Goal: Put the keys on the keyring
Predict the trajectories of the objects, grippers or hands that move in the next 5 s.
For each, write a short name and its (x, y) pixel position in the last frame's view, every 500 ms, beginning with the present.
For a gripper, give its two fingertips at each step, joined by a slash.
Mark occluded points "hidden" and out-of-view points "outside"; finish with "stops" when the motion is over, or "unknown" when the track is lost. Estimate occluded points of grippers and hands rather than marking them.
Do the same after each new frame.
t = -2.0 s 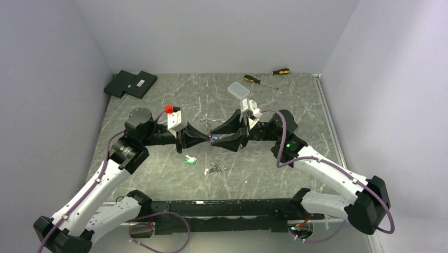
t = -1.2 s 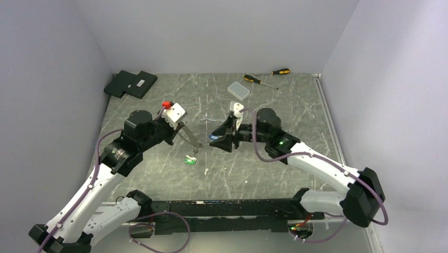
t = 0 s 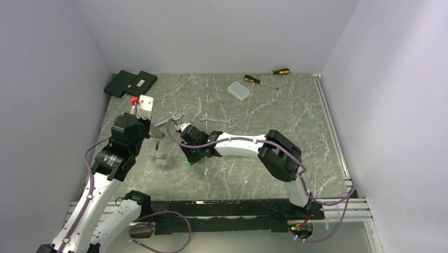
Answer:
metal keyring plate with rings: (155, 133) (160, 131) (161, 131) (164, 133) (165, 135) (165, 135) (166, 134) (167, 133) (168, 133) (169, 133) (176, 135)
key with green tag: (190, 161) (190, 161) hidden hidden (209, 159) (209, 159) (209, 159) (209, 159) (210, 159) (212, 158) (214, 154)
robot's left gripper: (142, 118)/(142, 118) (143, 118)/(143, 118) (145, 118)/(145, 118) (152, 119)/(152, 119) (155, 120)/(155, 120) (156, 120)/(156, 120) (156, 120)/(156, 120) (156, 120)/(156, 120) (156, 120)/(156, 120) (158, 121)/(158, 121) (167, 121)/(167, 121)
robot's right gripper: (189, 161)/(194, 157) (192, 162)/(194, 160) (199, 158)/(199, 158) (202, 147)/(202, 147) (211, 161)/(211, 161) (213, 164)/(216, 161) (213, 163)/(215, 161) (213, 164)/(215, 162) (213, 163)/(213, 163) (214, 160)/(214, 160) (215, 151)/(215, 151)

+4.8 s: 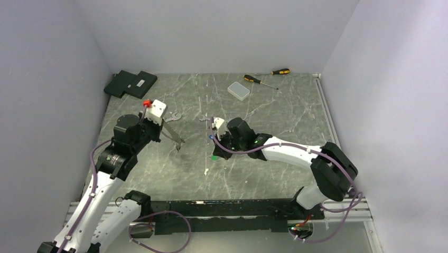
metal keyring plate with rings: (171, 133) (183, 137) (193, 141) (197, 143) stops
key with green tag: (215, 157) (213, 149) (212, 143) (209, 139) (203, 138) (199, 138) stops
robot's left gripper: (163, 121)/(163, 121) (176, 124)/(176, 124) (190, 131)/(190, 131) (194, 134)/(194, 134) stops
robot's right gripper: (214, 153)/(214, 153) (214, 145)/(214, 145) (212, 138)/(212, 138) (210, 133)/(210, 133) (204, 135)/(204, 135) (198, 135)/(198, 135) (198, 134)/(198, 134) (199, 133)/(199, 133) stops

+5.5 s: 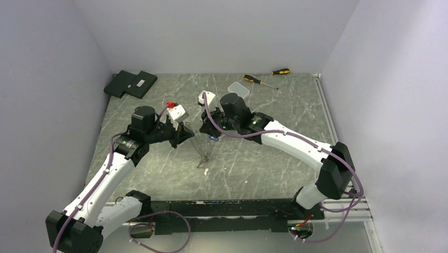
key with green tag: (199, 135) (198, 137) (200, 139) (203, 140) stops
robot's right gripper: (200, 130)/(200, 130) (201, 134)/(203, 130) (206, 138)/(208, 130) (204, 143)/(204, 138) (204, 143)/(204, 136) (202, 138)/(203, 132) (201, 140)/(201, 137) stops

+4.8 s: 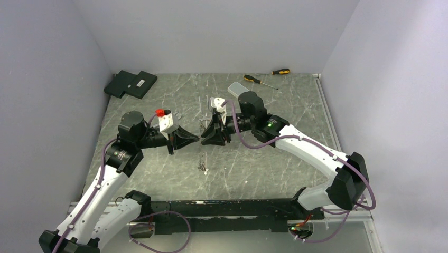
metal keyring plate with rings: (202, 145) (201, 146) (200, 145) (205, 148) (206, 154) stops
key with green tag: (202, 143) (202, 143) (204, 142) (208, 145) (208, 151) stops
robot's left gripper: (199, 139)/(199, 139) (199, 138)/(199, 138) (198, 136)/(199, 139) (199, 137)/(200, 143) (206, 144)/(206, 148) (207, 146)/(207, 149) (208, 147)/(208, 147) (206, 146)/(206, 148) (203, 141)/(204, 150) (206, 144)/(206, 147) (207, 148)/(207, 148)
robot's right gripper: (202, 142)/(201, 136) (201, 140)/(201, 137) (202, 138)/(202, 138) (208, 143)/(208, 143) (209, 147)/(209, 147) stops

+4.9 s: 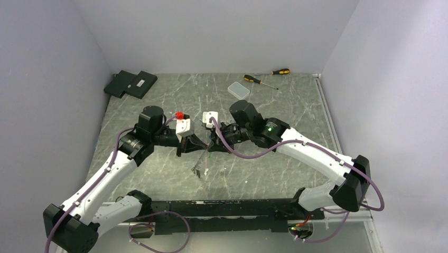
metal keyring plate with rings: (204, 154) (204, 149) (204, 146) (204, 143) (202, 140) (201, 140) (200, 142) (202, 145) (204, 148) stops
key with green tag: (209, 152) (208, 148) (207, 144) (206, 139) (204, 136) (203, 136) (204, 137) (205, 140) (205, 143) (206, 146) (207, 147)
robot's left gripper: (207, 147)/(207, 147) (205, 139)/(205, 139) (201, 131)/(201, 131) (200, 130)/(200, 130) (200, 129)/(200, 129) (200, 128)/(200, 128) (199, 128)/(199, 128) (195, 123)/(197, 135) (199, 131)/(200, 138) (202, 140)/(202, 144) (203, 141)/(203, 144)
robot's right gripper: (208, 150)/(208, 150) (208, 150)/(208, 144) (211, 141)/(212, 134) (211, 131)/(212, 125) (205, 134)/(205, 128) (201, 132)/(201, 128) (199, 131)/(199, 131) (203, 134)/(203, 133) (206, 139)/(206, 139) stops

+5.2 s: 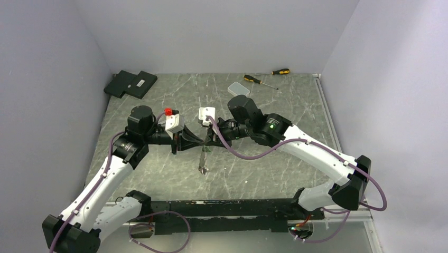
key with green tag: (207, 148) (208, 146) (209, 144) (209, 143) (209, 143) (210, 143) (212, 146) (209, 145) (209, 143) (209, 140) (209, 138)
robot's left gripper: (204, 143)/(204, 143) (204, 139)/(204, 139) (204, 136)/(204, 136) (204, 137)/(204, 137) (204, 137)/(204, 137) (205, 137)/(205, 137) (205, 137)/(205, 137) (205, 137)/(205, 137) (205, 136)/(205, 136) (206, 132)/(206, 132) (206, 129)/(206, 129)
robot's right gripper: (205, 143)/(205, 143) (203, 146)/(204, 136) (212, 139)/(214, 130) (209, 140)/(210, 135) (208, 139)/(208, 139) (203, 138)/(203, 138) (205, 140)/(205, 135) (216, 136)/(218, 127) (212, 139)/(212, 130) (209, 139)/(209, 131) (208, 138)/(208, 131)

